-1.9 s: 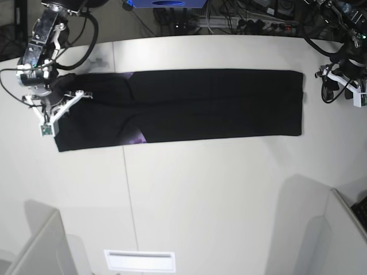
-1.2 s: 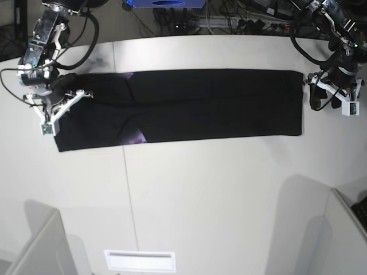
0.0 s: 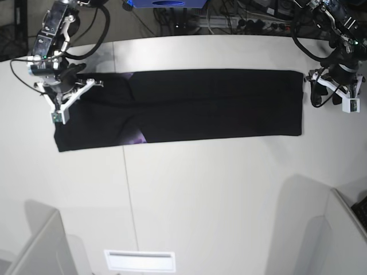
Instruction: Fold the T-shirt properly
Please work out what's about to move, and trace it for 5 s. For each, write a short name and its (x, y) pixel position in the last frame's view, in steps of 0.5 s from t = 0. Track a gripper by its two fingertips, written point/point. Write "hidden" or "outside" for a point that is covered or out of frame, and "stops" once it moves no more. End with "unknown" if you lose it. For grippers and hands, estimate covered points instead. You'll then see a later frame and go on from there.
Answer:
black T-shirt: (179, 107) (179, 107) (179, 107) (179, 107) (179, 107) (179, 107) (179, 106) (202, 106) (201, 106) (190, 106) (180, 107)
robot's left gripper: (331, 105)/(313, 105) (330, 104)/(312, 104) (319, 104)/(319, 104) (331, 106)/(302, 107) (308, 111)/(285, 115) (304, 110)/(284, 114) (295, 107)/(294, 108) (320, 112)/(319, 112) (306, 112)/(304, 112) (247, 111)/(245, 111) (208, 115)/(206, 114)
robot's right gripper: (80, 105)/(80, 105) (79, 105)/(79, 105) (79, 104)/(79, 104) (80, 104)/(79, 104) (79, 107)/(79, 107) (79, 108)/(79, 108) (79, 109)/(79, 109) (80, 108)/(79, 108) (67, 124)/(67, 124) (58, 127)/(58, 127) (58, 127)/(58, 127)

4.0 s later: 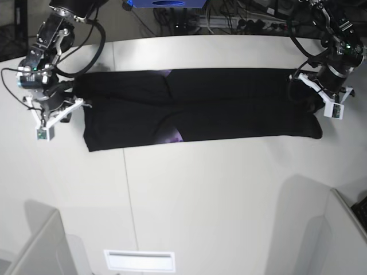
black T-shirt: (201, 106) (190, 106) (180, 107) (170, 107) (168, 107) stops
robot's left gripper: (306, 112)/(304, 112) (247, 111)/(245, 111) (208, 115)/(206, 114) (200, 113)/(198, 112) (192, 114)/(190, 113) (184, 115)/(182, 115) (184, 114)/(182, 113) (184, 115)/(182, 114) (183, 119)/(168, 114) (166, 128)/(149, 119) (278, 106)/(278, 106)
robot's right gripper: (67, 124)/(67, 124) (58, 127)/(58, 127) (58, 127)/(58, 127) (58, 127)/(58, 127) (58, 129)/(58, 129) (58, 131)/(58, 131) (58, 132)/(57, 132) (57, 133)/(57, 133) (58, 133)/(57, 133) (58, 133)/(58, 133) (82, 125)/(61, 125)

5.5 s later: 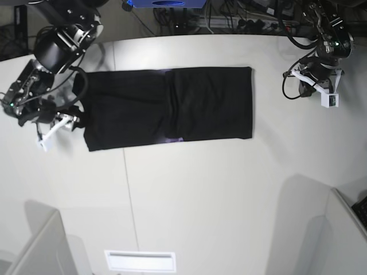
black T-shirt: (166, 107) (166, 107) (166, 107) (166, 107) (165, 107) (164, 106) (163, 107) (163, 111) (173, 111) (182, 112) (190, 111)
robot's left gripper: (301, 97)/(301, 97) (292, 99)/(292, 99) (278, 101)/(278, 101) (278, 99)/(278, 99) (279, 96)/(279, 96) (280, 96)/(279, 96) (292, 97)/(292, 97) (297, 95)/(297, 95) (281, 100)/(281, 100) (241, 102)/(241, 102) (239, 105)/(239, 105)
robot's right gripper: (86, 131)/(71, 126) (94, 125)/(81, 120) (109, 121)/(96, 117) (118, 119)/(105, 117) (112, 114)/(109, 114) (107, 114)/(105, 114) (105, 116)/(103, 116) (112, 129)/(110, 128) (133, 131)/(131, 131) (147, 135)/(145, 135) (167, 134)/(165, 134)

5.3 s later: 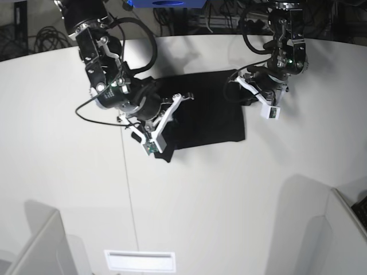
robot's left gripper: (239, 105)/(239, 105) (240, 105)/(240, 105) (241, 103)/(241, 103) (241, 103)/(241, 103) (241, 103)/(241, 103) (241, 103)/(241, 103) (289, 104)/(289, 104) (318, 93)/(318, 93) (318, 90)/(318, 90) (319, 92)/(319, 92) (317, 88)/(317, 88)
robot's right gripper: (176, 128)/(174, 128) (195, 122)/(193, 123) (207, 113)/(204, 114) (213, 122)/(211, 123) (206, 126)/(204, 126) (206, 120)/(204, 121) (213, 113)/(199, 119) (235, 107)/(216, 118) (243, 103)/(223, 114) (233, 118)/(212, 129) (166, 136)/(165, 136)

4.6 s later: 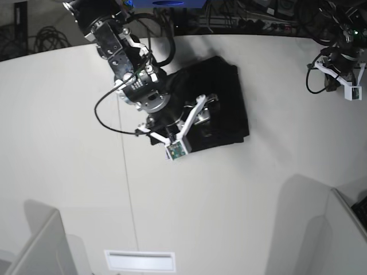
black T-shirt: (199, 109) (199, 109) (199, 109) (199, 109) (199, 109) (199, 109) (196, 109) (196, 111) (190, 112) (182, 106) (182, 102)
robot's left gripper: (326, 91)/(326, 91) (309, 86)/(309, 86) (291, 90)/(282, 89) (270, 91)/(254, 91) (245, 102)/(230, 105) (234, 105)/(220, 108) (231, 107)/(223, 110) (220, 114)/(218, 114) (210, 128)/(207, 126) (197, 127)/(195, 123) (184, 126)/(184, 122)
robot's right gripper: (209, 137)/(187, 145) (140, 143)/(139, 143) (113, 126)/(112, 126) (108, 119)/(108, 119) (108, 119)/(108, 119) (108, 120)/(107, 120) (101, 120)/(100, 120) (76, 121)/(76, 120) (65, 115)/(65, 115) (67, 111)/(67, 111) (57, 98)/(57, 98)

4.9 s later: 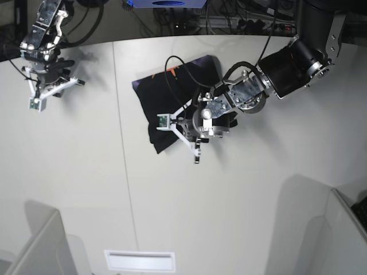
robot's left gripper: (188, 127)/(188, 123) (179, 125)/(180, 121) (172, 124)/(173, 120) (170, 125)/(171, 122) (170, 126)/(171, 122) (166, 150)/(173, 126) (161, 177)/(165, 150) (190, 144)/(190, 144) (196, 87)/(196, 87) (206, 34)/(206, 34) outside
robot's right gripper: (59, 100)/(59, 100) (59, 92)/(58, 91) (59, 92)/(59, 92) (62, 91)/(62, 91) (63, 92)/(63, 92) (63, 92)/(63, 92) (63, 92)/(63, 92) (68, 94)/(68, 94) (63, 73)/(62, 73) (70, 30)/(69, 30) outside

